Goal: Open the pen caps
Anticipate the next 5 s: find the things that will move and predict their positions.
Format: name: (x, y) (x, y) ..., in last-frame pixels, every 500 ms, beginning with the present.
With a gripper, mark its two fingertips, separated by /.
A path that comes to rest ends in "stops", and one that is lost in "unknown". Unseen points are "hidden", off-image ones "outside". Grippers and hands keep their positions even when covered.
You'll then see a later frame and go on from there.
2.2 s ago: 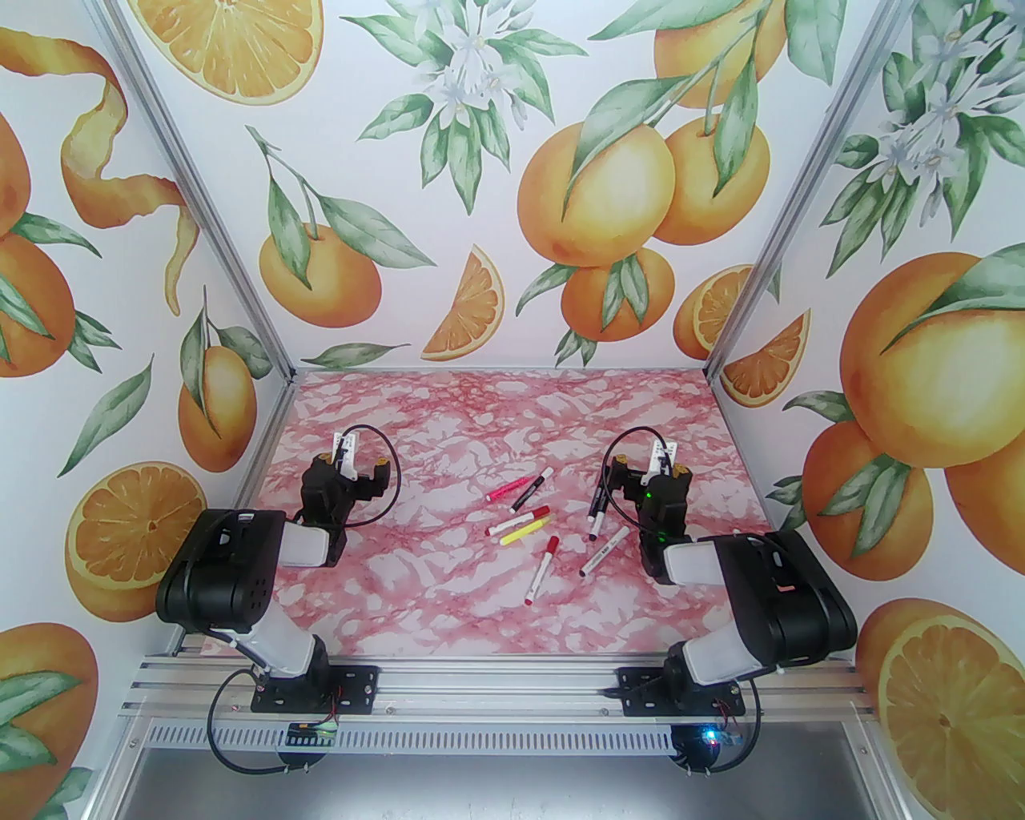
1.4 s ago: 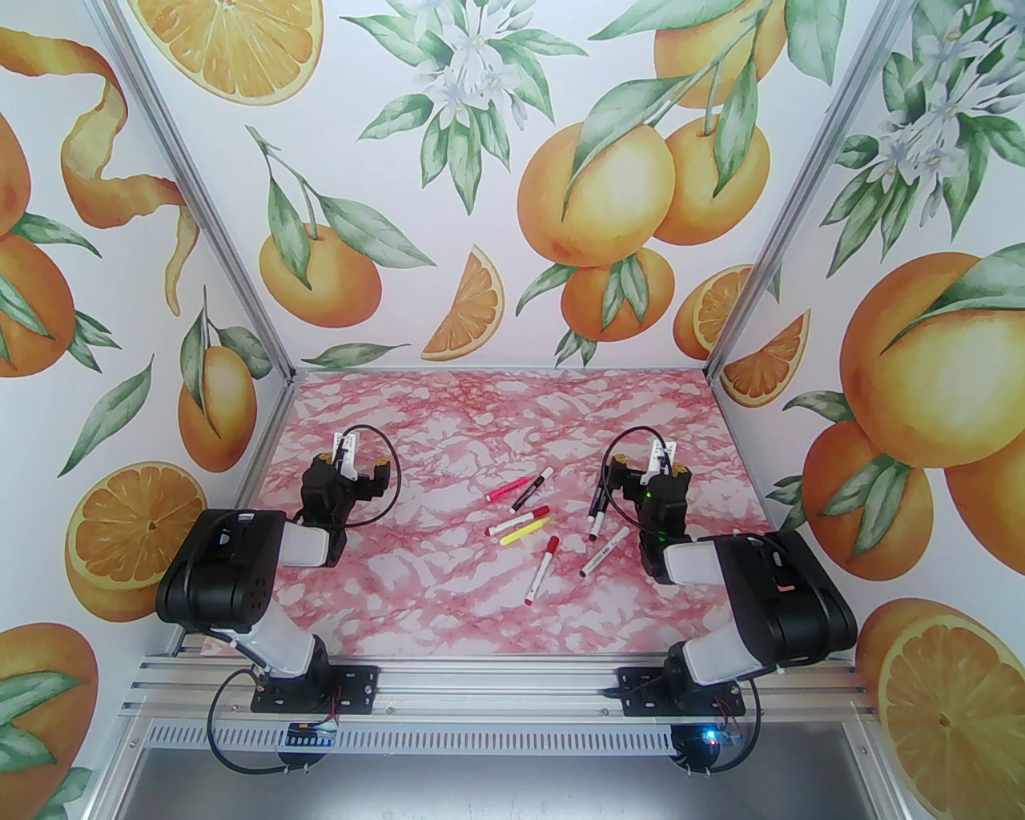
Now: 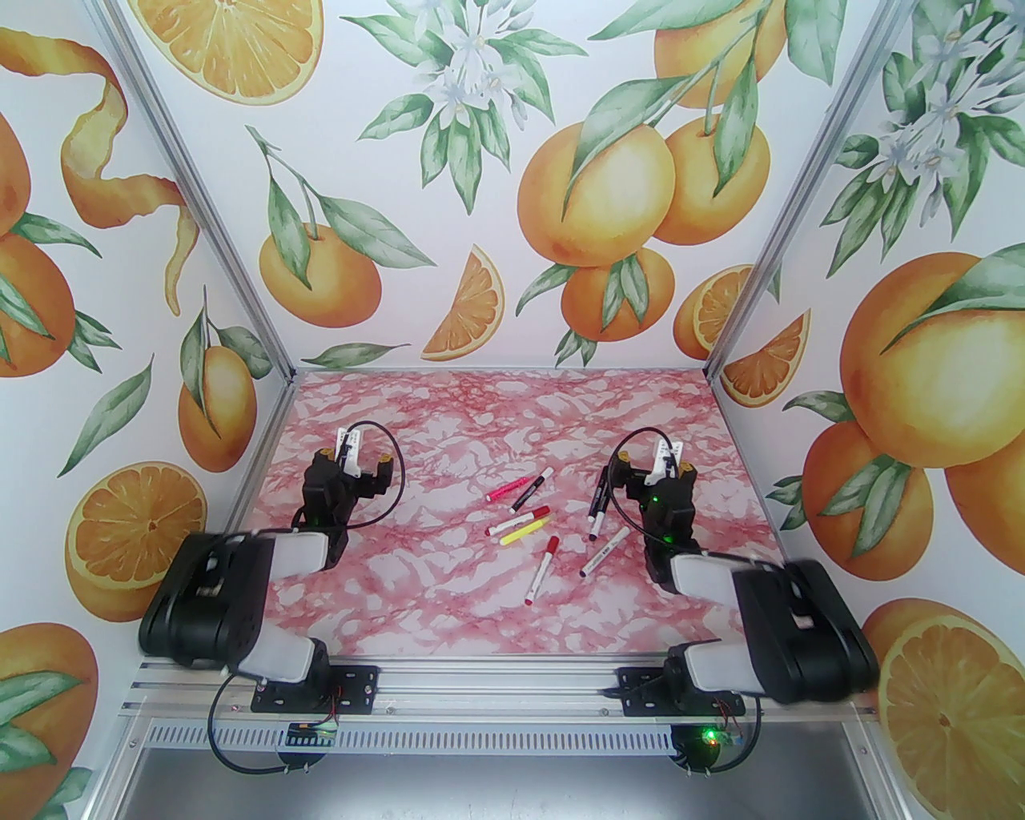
pink highlighter: (509, 488) (509, 488) (509, 488) (509, 488) (509, 488) (509, 488) (509, 488) (509, 483) (502, 477) (492, 480) (484, 487)
left gripper: (328, 452)/(388, 458) (400, 444)/(448, 458) (464, 452)/(498, 468) (501, 476)/(522, 484) (509, 481)/(524, 488) (507, 483)/(521, 492) (507, 486)/(517, 495) (507, 481)/(516, 489) (495, 476)/(505, 483) (482, 481)/(493, 487) (474, 490)/(485, 495)
right gripper: (621, 455)/(687, 466) (616, 477)/(666, 489) (608, 504)/(642, 516) (599, 529)/(623, 539) (598, 534)/(619, 544) (597, 536)/(618, 545) (596, 537)/(617, 545) (592, 537)/(612, 545) (585, 532)/(603, 541) (579, 526)/(596, 535) (575, 521)/(591, 530)

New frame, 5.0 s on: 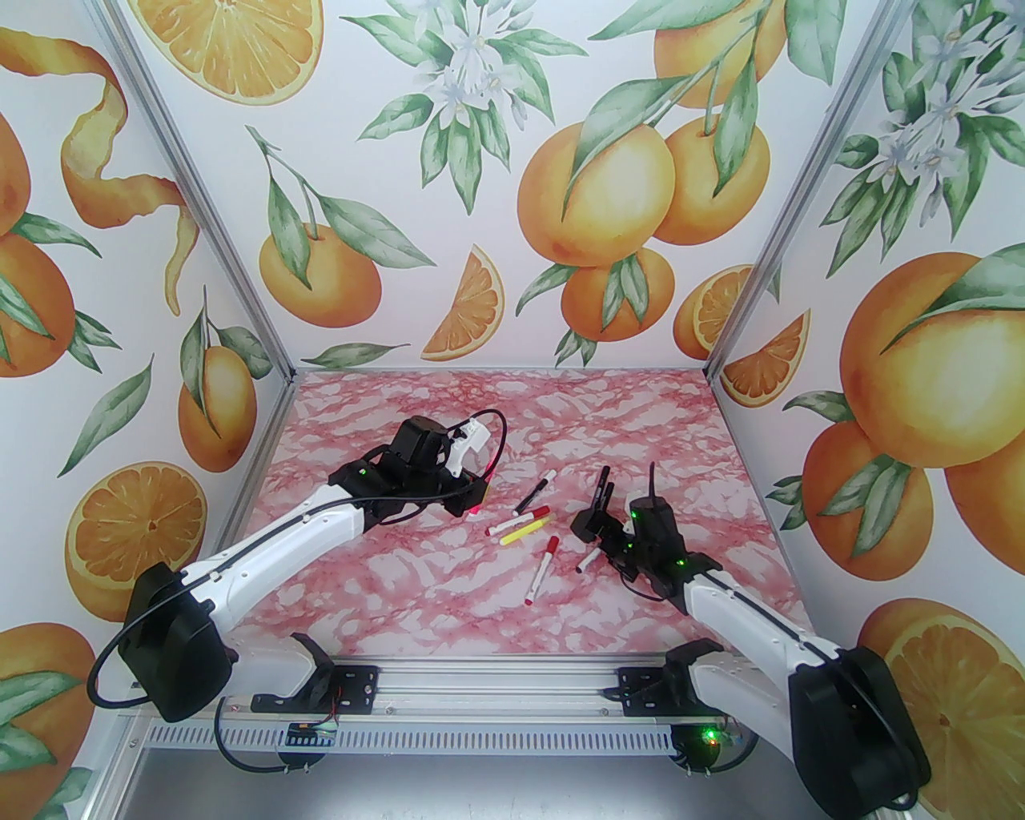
pink highlighter: (484, 487) (482, 491) (481, 494) (487, 496) (495, 502) (498, 504) (507, 506) (516, 511) stops
black marker: (599, 490) (596, 489) (580, 484) (561, 476) stops
white marker with dark end: (601, 548) (591, 540) (575, 525) (569, 515) stops
left gripper: (474, 490)/(485, 495) (472, 494)/(484, 498) (473, 495)/(484, 500) (478, 498)/(489, 503) (486, 504)/(497, 508) (489, 506)/(501, 511) (498, 507)/(509, 512) (505, 512)/(516, 516) stops
right gripper: (575, 521)/(591, 530) (565, 512)/(581, 522) (551, 503)/(565, 512) (541, 493)/(556, 503) (540, 490)/(554, 500) (541, 490)/(555, 500) (546, 479)/(557, 496) (535, 476)/(543, 494) (527, 476)/(535, 491) stops

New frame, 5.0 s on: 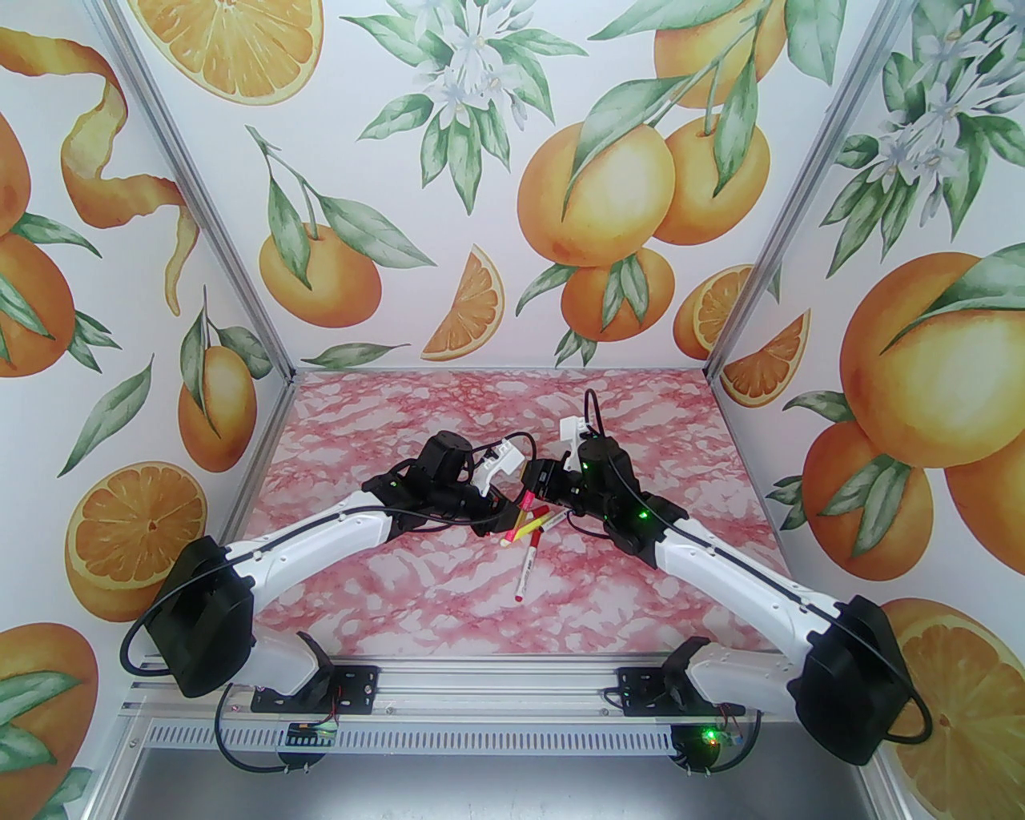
pink highlighter: (519, 516) (519, 514) (520, 509) (522, 509) (525, 507) (530, 500) (536, 494) (531, 491) (527, 490) (528, 499) (526, 508)
left gripper: (508, 514)/(519, 519) (511, 513)/(522, 518) (514, 509)/(525, 514) (515, 511)/(527, 515) (518, 511)/(529, 516) (521, 506)/(532, 512) (524, 501)/(536, 507) (520, 498)/(531, 505) (515, 499)/(527, 505) (514, 511)/(525, 517) (511, 522)/(522, 529)
right gripper: (527, 476)/(535, 485) (527, 474)/(535, 482) (528, 471)/(536, 479) (530, 473)/(538, 481) (533, 473)/(541, 481) (537, 467)/(545, 475) (539, 462)/(547, 470) (535, 458)/(543, 466) (534, 452)/(542, 460) (548, 437)/(556, 445) (561, 424)/(569, 432)

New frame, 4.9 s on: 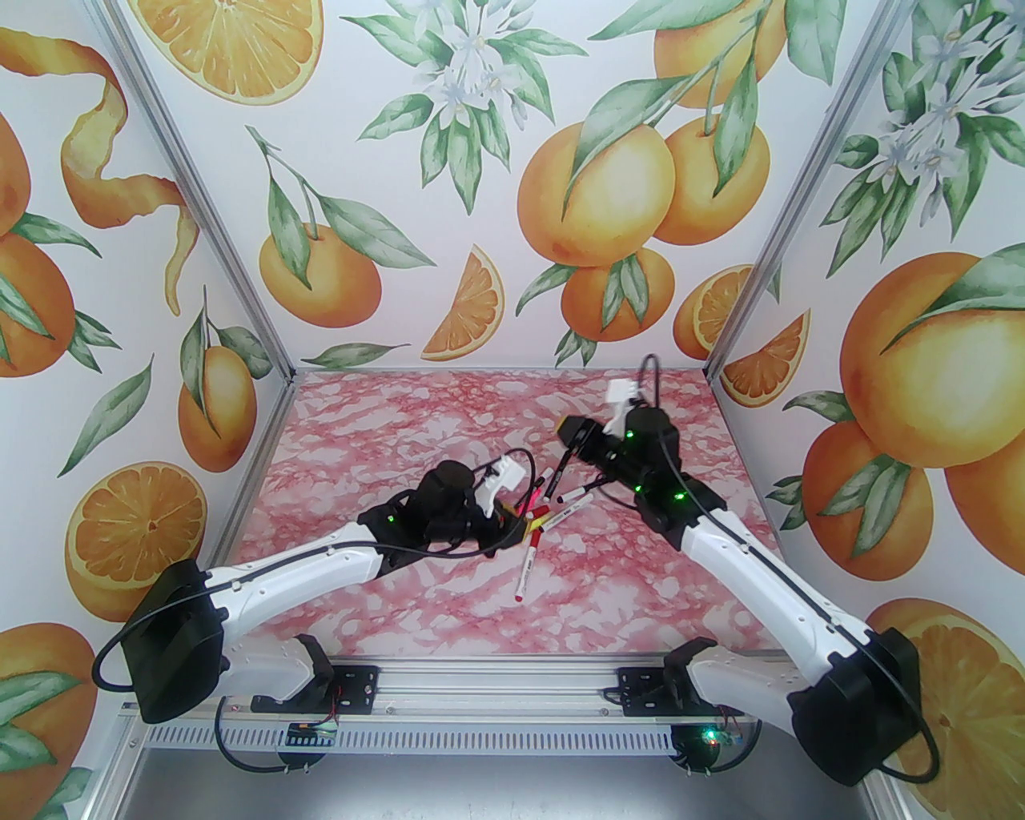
pink highlighter: (528, 506) (514, 517) (447, 524) (422, 543) (402, 559) (400, 561) stops
left gripper: (512, 521)/(524, 527) (503, 530)/(514, 537) (439, 532)/(453, 537) (416, 549)/(430, 553) (397, 564)/(411, 567) (394, 564)/(408, 567) (389, 561)/(412, 564) (394, 526)/(424, 530) (403, 508)/(433, 518) (412, 495)/(443, 511) (418, 487)/(449, 506)
right gripper: (559, 424)/(567, 432) (572, 421)/(578, 431) (548, 497)/(554, 504) (548, 512)/(554, 520) (547, 524)/(554, 532) (546, 527)/(553, 535) (546, 528)/(553, 537) (554, 550)/(561, 557) (551, 559)/(559, 565) (546, 565)/(555, 570) (542, 567)/(553, 574)

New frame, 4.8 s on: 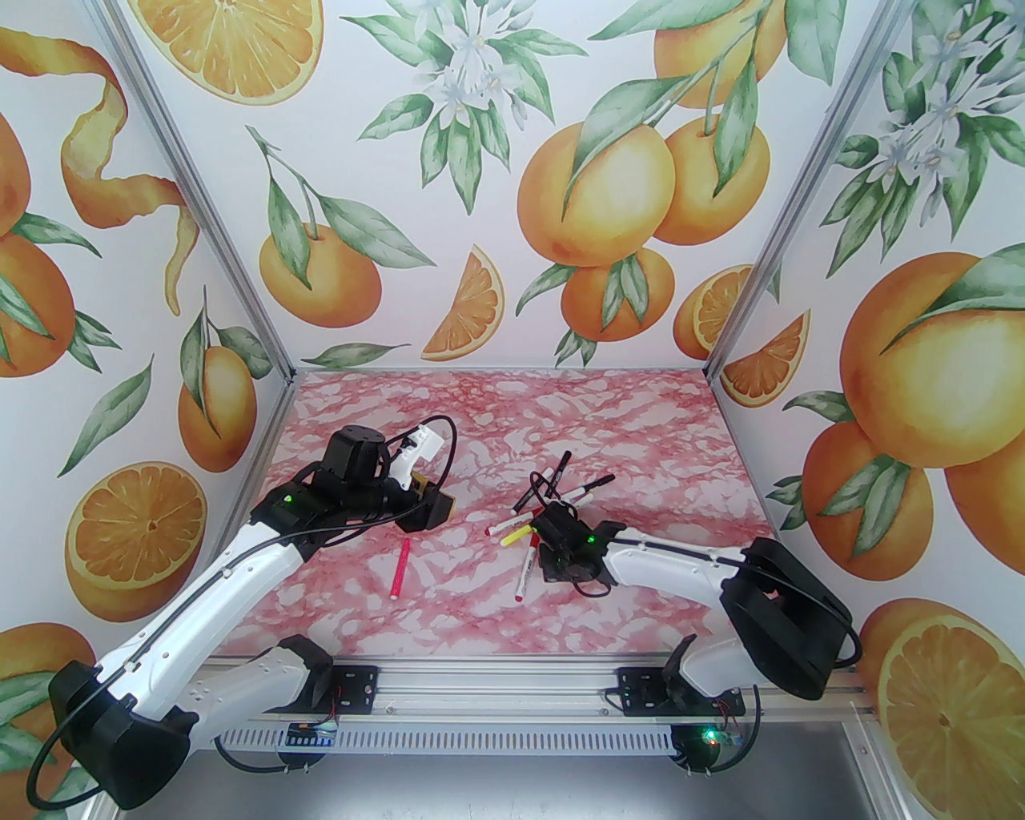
black pen with white tip: (530, 492) (530, 492) (530, 492) (530, 492) (530, 492) (530, 492) (528, 489) (520, 492) (508, 500) (504, 505) (505, 508)
left gripper: (418, 487)/(448, 506) (419, 487)/(449, 506) (429, 491)/(458, 510) (479, 514)/(498, 531) (519, 493)/(537, 503) (526, 486)/(541, 495) (524, 484)/(535, 493) (515, 487)/(525, 495) (501, 494)/(512, 501) (496, 498)/(507, 505) (497, 502)/(509, 508)
right gripper: (543, 569)/(553, 573) (541, 564)/(553, 574) (544, 558)/(556, 574) (566, 544)/(573, 567) (583, 550)/(589, 574) (581, 553)/(587, 577) (573, 548)/(580, 572) (556, 524)/(563, 547) (533, 487)/(539, 509) (522, 472)/(529, 490) (520, 471)/(528, 486)

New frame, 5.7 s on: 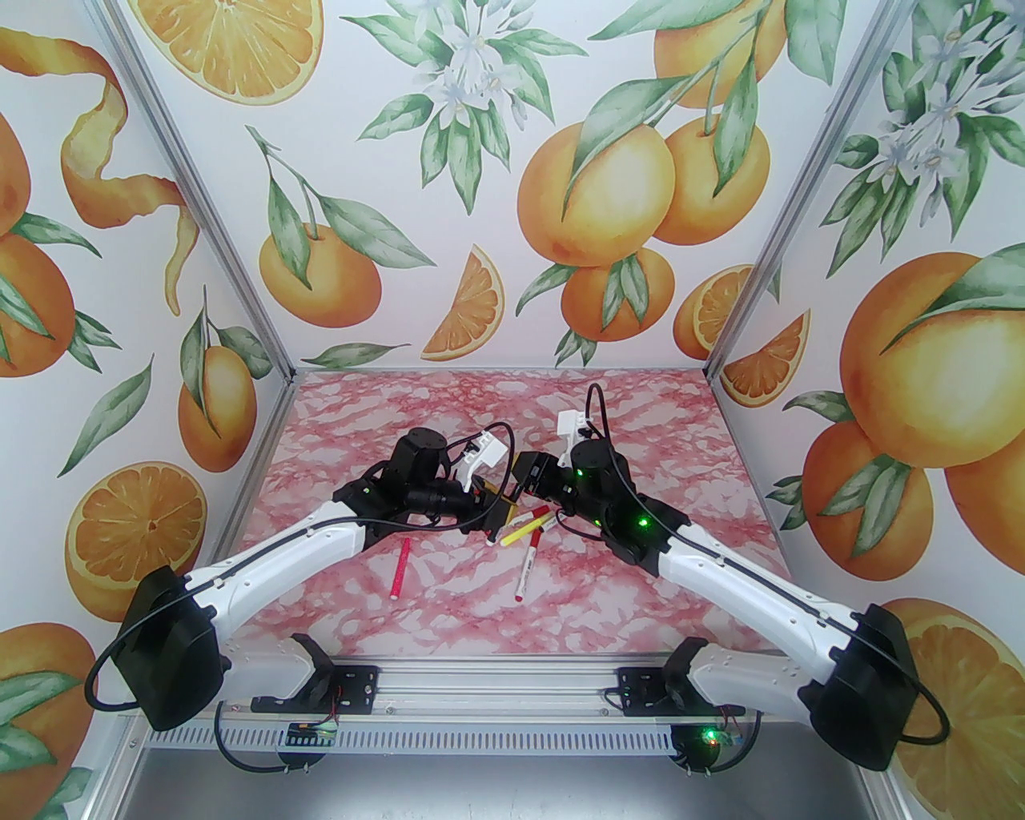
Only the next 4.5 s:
black pen with white tip: (506, 512) (508, 511) (517, 506) (528, 500) (535, 503) (521, 506) (507, 508) (477, 497) (451, 486) (445, 492)
left gripper: (500, 506)/(511, 512) (503, 506)/(514, 512) (509, 508)/(520, 514) (517, 503)/(528, 509) (524, 504)/(535, 511) (510, 506)/(521, 514) (496, 508)/(507, 516) (469, 495)/(481, 503) (446, 483)/(459, 491) (439, 488)/(452, 496)
right gripper: (517, 469)/(525, 479) (520, 468)/(528, 476) (528, 469)/(536, 477) (543, 461)/(551, 469) (549, 461)/(557, 469) (562, 463)/(570, 471) (575, 464)/(583, 472) (579, 508)/(587, 515) (575, 556)/(583, 562) (567, 567)/(575, 573)

